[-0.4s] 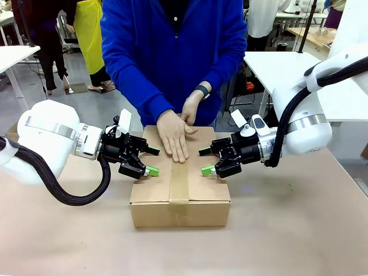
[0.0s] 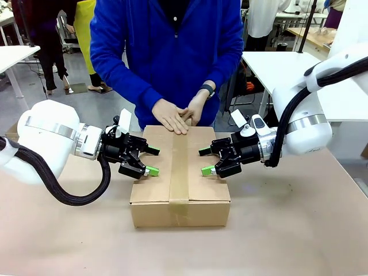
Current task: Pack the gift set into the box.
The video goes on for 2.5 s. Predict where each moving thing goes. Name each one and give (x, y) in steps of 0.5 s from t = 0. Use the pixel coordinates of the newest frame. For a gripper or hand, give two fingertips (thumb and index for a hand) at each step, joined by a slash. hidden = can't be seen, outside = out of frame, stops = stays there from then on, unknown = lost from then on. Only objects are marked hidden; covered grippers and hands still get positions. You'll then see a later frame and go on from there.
brown packing tape roll: (189, 125) (204, 121) hidden hidden hidden hidden
hand on the right: (182, 120)/(192, 126) (199, 114)/(209, 122) (206, 125)/(214, 132) (210, 133)/(216, 141) (216, 134)/(221, 142) (213, 133)/(217, 141)
robot's left gripper: (158, 173)/(159, 153) (158, 173)/(159, 153) (154, 167)/(155, 147) (79, 132)/(83, 111) (100, 143)/(104, 120) (99, 141)/(102, 119)
robot's right gripper: (199, 155)/(201, 172) (199, 155)/(201, 172) (209, 144)/(212, 162) (296, 112)/(292, 128) (279, 115)/(277, 133) (280, 115)/(278, 133)

